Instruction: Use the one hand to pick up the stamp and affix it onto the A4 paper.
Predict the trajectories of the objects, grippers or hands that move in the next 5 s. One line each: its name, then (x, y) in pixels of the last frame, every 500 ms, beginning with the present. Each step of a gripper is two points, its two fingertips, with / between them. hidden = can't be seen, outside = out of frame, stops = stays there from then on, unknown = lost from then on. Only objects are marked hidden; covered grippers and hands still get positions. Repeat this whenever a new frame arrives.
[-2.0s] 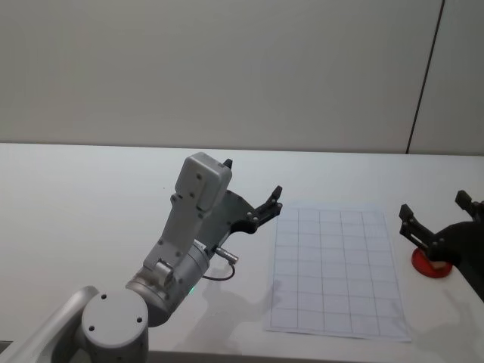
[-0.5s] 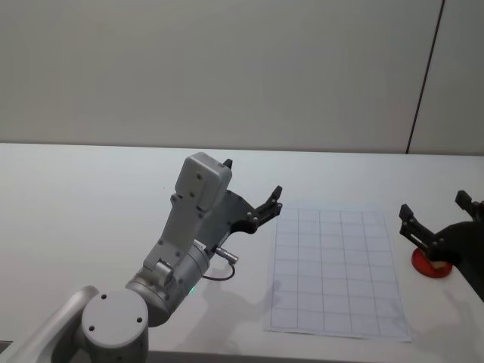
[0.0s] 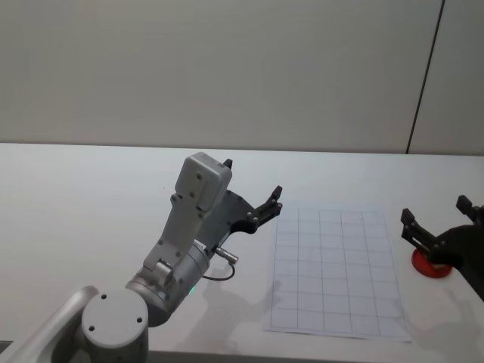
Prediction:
robot's right gripper: (403, 213)/(456, 200) (418, 227)/(469, 216) (434, 229)/outside (436, 231)/outside (434, 236)/(481, 233) (425, 241)/(471, 238) (419, 244)/(464, 240) (415, 246)/(460, 243) (414, 248)/(459, 245) (419, 247)/(451, 246) (430, 248)/(441, 247)

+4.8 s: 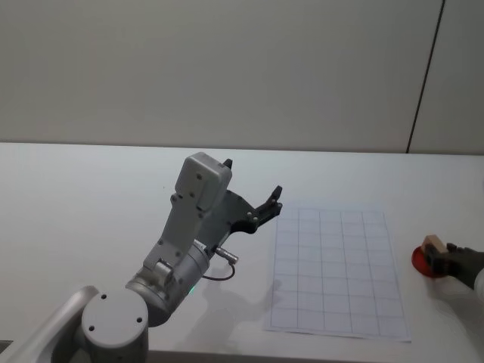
wooden stamp: (436, 252) (438, 252) (440, 254) (441, 257) (431, 231) (414, 198) (362, 177) (335, 173) (324, 179) (318, 182) (318, 181)
robot's right gripper: (426, 248)/(444, 247) (430, 248)/(441, 247) (431, 252)/(441, 251) (432, 256)/(442, 256) (431, 235)/(442, 233) (408, 199)/(418, 196) (353, 177)/(362, 174) (329, 174)/(337, 170) (318, 181)/(326, 177) (310, 183)/(317, 179) (313, 181)/(320, 176)

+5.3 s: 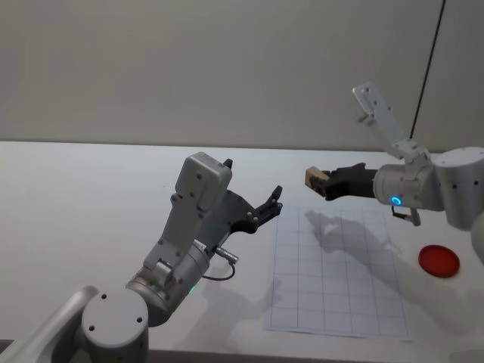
wooden stamp: (318, 181) (309, 190) (307, 200) (307, 202) (307, 201) (309, 205) (311, 209) stops
robot's right gripper: (312, 182)/(319, 177) (303, 191)/(310, 187) (302, 202)/(309, 198) (301, 203)/(308, 199) (301, 201)/(309, 198) (302, 206)/(309, 202) (307, 210)/(314, 206) stops

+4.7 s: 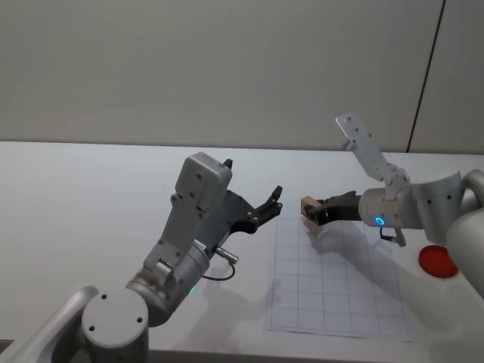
wooden stamp: (312, 209) (312, 208) (312, 201) (309, 197) (302, 193) (294, 195) (288, 204) (293, 211) (300, 213) (304, 211) (305, 214)
robot's right gripper: (306, 209)/(313, 206) (307, 209)/(314, 205) (306, 201)/(313, 197) (302, 199)/(309, 194) (297, 192)/(304, 187) (286, 195)/(293, 190) (281, 207)/(288, 202) (287, 213)/(294, 208) (296, 216)/(303, 211) stops

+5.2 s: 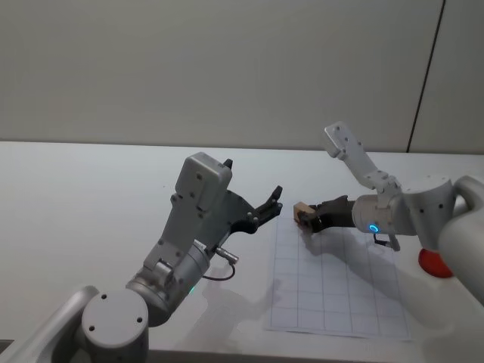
wooden stamp: (305, 215) (304, 217) (302, 220) (299, 225) (300, 226) (293, 222) (298, 202) (302, 183) (307, 163) (363, 169) (419, 176)
A4 grid paper: (334, 270) (334, 270) (334, 273) (332, 276) (332, 278) (326, 274) stops
robot's right gripper: (299, 216)/(306, 211) (299, 219)/(306, 214) (296, 223)/(303, 219) (294, 229)/(301, 225) (295, 233)/(301, 229) (288, 227)/(295, 222) (273, 193)/(280, 188) (269, 169)/(277, 164) (299, 164)/(307, 160) (350, 169)/(360, 166) (417, 178)/(428, 176)

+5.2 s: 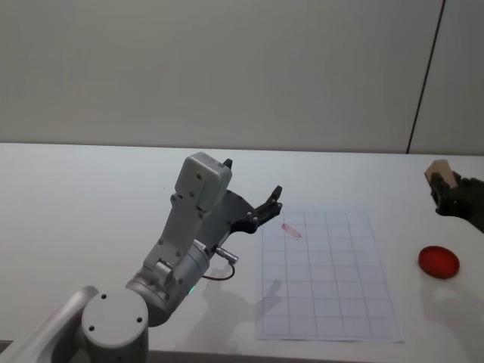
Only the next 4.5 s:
wooden stamp: (442, 178) (453, 185) (456, 203) (456, 217) (455, 227) (453, 237) (451, 242) (448, 247) (446, 253) (446, 255)
robot's right gripper: (433, 178)/(445, 177) (445, 182)/(457, 182) (449, 204)/(460, 204) (449, 214)/(460, 215) (448, 227)/(459, 227) (447, 235)/(457, 236) (444, 240)/(455, 241) (441, 244)/(452, 244) (432, 244)/(458, 245) (419, 240)/(464, 241)

